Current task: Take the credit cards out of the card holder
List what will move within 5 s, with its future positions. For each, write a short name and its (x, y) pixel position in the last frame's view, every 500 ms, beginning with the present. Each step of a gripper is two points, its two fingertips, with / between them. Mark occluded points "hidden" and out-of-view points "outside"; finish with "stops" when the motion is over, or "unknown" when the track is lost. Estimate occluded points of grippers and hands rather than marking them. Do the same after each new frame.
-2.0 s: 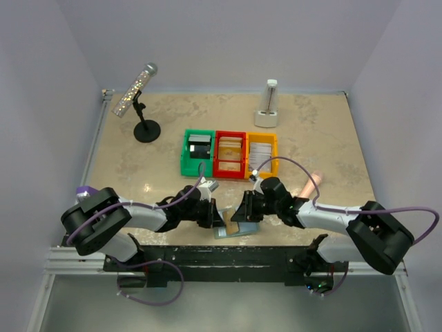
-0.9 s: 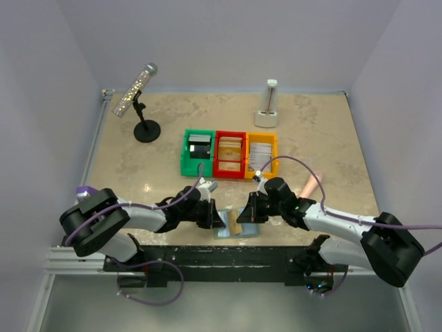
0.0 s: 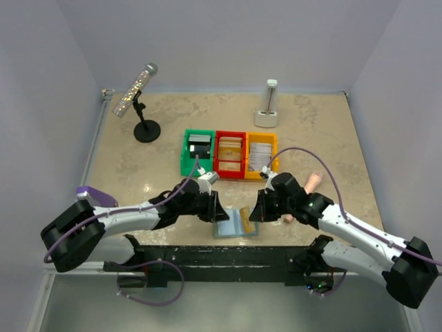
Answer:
gold credit card: (247, 219) (251, 210) (243, 225) (242, 229) (241, 229) (240, 229) stops
robot's left gripper: (226, 216)/(229, 217) (223, 203)/(228, 206) (229, 213)/(232, 218) (232, 220)/(232, 222) (233, 223)/(233, 223) (230, 224)/(230, 224) stops
robot's right gripper: (250, 218)/(250, 218) (254, 210)/(254, 210) (247, 223)/(247, 223) (245, 226)/(245, 226) (243, 225)/(244, 224) (239, 221)/(240, 219) (240, 221)/(240, 220) (240, 223)/(240, 221) (240, 224)/(241, 220) (240, 222)/(241, 221) (241, 220)/(241, 218)

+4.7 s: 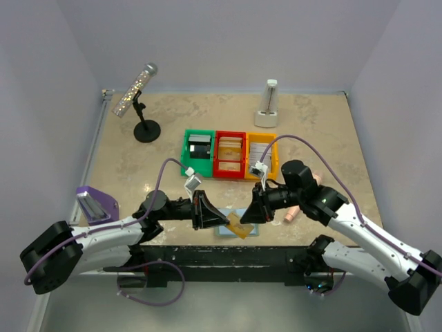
gold credit card: (239, 225) (239, 226) (239, 223) (236, 193) (233, 159) (233, 150) stops
robot's left gripper: (229, 221)/(229, 221) (230, 221)/(230, 221) (227, 216)/(227, 223) (205, 195)/(209, 201) (199, 199)/(205, 204) (199, 203)/(204, 208) (199, 207)/(205, 211) stops
robot's right gripper: (240, 221)/(241, 219) (241, 219)/(241, 219) (242, 220)/(242, 220) (239, 185)/(239, 185) (235, 162)/(235, 162) (235, 150)/(235, 150) (231, 146)/(231, 146) stops

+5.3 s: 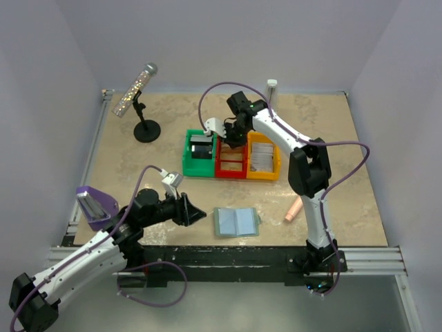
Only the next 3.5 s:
robot's left gripper: (199, 210)/(205, 213) (199, 210)/(206, 213) (199, 210)/(206, 213) (199, 210)/(206, 213) (199, 209)/(206, 213) (195, 207)/(203, 210) (181, 194)/(198, 194) (175, 188)/(196, 185)
robot's right gripper: (233, 147)/(233, 147) (234, 146)/(234, 145) (235, 146)/(235, 145) (236, 146)/(236, 144) (236, 146)/(236, 144) (242, 115)/(244, 111) (259, 174)/(282, 166) (266, 186)/(289, 184)

